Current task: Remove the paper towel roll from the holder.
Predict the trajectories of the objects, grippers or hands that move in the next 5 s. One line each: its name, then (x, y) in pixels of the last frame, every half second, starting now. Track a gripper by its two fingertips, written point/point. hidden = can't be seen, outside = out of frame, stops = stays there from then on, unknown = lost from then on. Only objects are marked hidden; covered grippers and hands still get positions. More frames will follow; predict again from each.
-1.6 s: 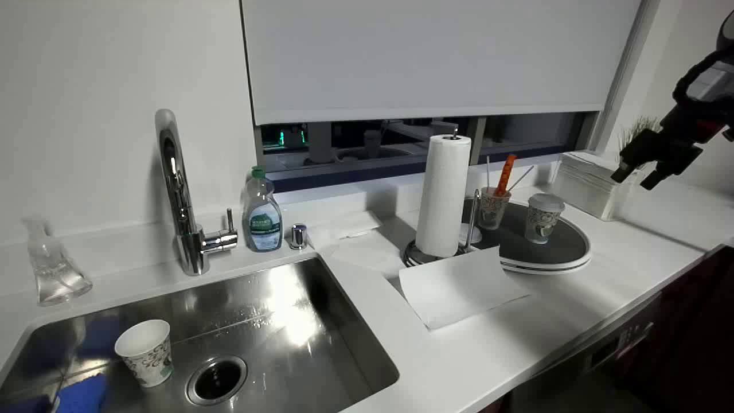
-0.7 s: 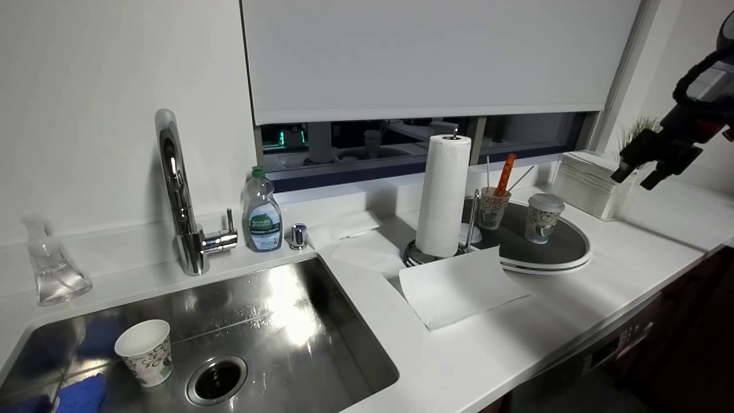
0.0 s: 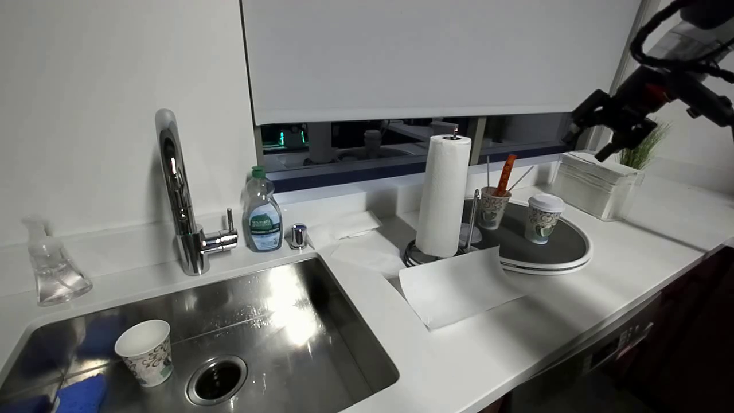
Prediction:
gripper: (597, 160)/(567, 146) (556, 115)/(527, 97) (538, 123)/(508, 105) (513, 141)/(480, 122) (512, 144)/(478, 125) (506, 150)/(474, 131) (496, 152)/(465, 133) (481, 150)/(465, 140) (481, 143)/(460, 129) (476, 138)/(457, 126) (477, 134)/(458, 119)

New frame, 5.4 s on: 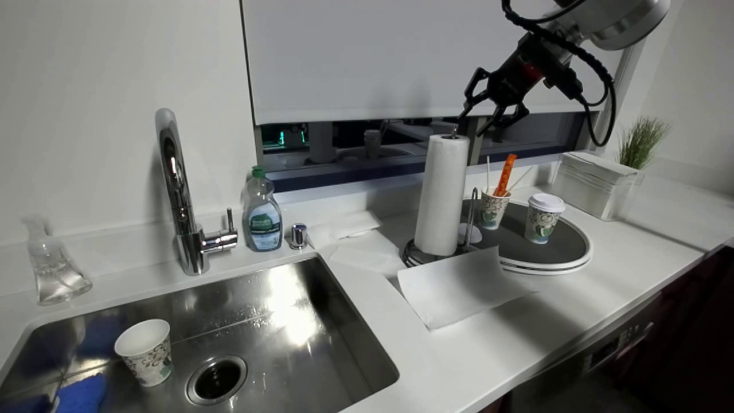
white paper towel roll: (442, 195) (442, 195) (442, 195) (442, 193) (447, 182) (458, 146) (490, 83) (555, 48) (601, 74) (600, 112) (600, 125)
gripper: (478, 136)/(460, 122) (478, 148)/(462, 134) (474, 151)/(459, 139) (465, 141)/(462, 139) (467, 128)/(465, 126) (483, 87)/(481, 86) (523, 11)/(522, 10) outside outside (630, 57)/(629, 56) (629, 62)/(628, 62)

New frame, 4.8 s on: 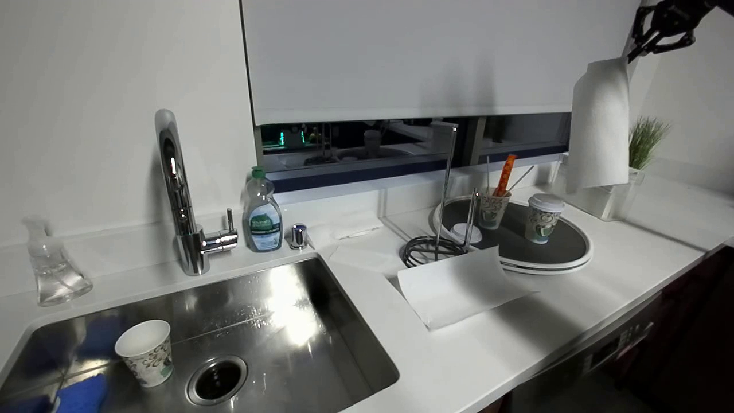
white paper towel roll: (600, 126) (600, 124) (599, 122) (588, 126) (572, 137) (558, 146) (550, 149) (535, 158) (532, 164) (531, 170) (531, 173)
gripper: (628, 63)/(628, 63) (629, 62)/(628, 62) (630, 62)/(630, 62) (622, 71)/(621, 71) (599, 86)/(598, 86) (584, 96)/(583, 96) (574, 97)/(574, 97) (556, 106)/(556, 105) (551, 123)/(551, 123) (554, 129)/(554, 128) (557, 134)/(548, 124)

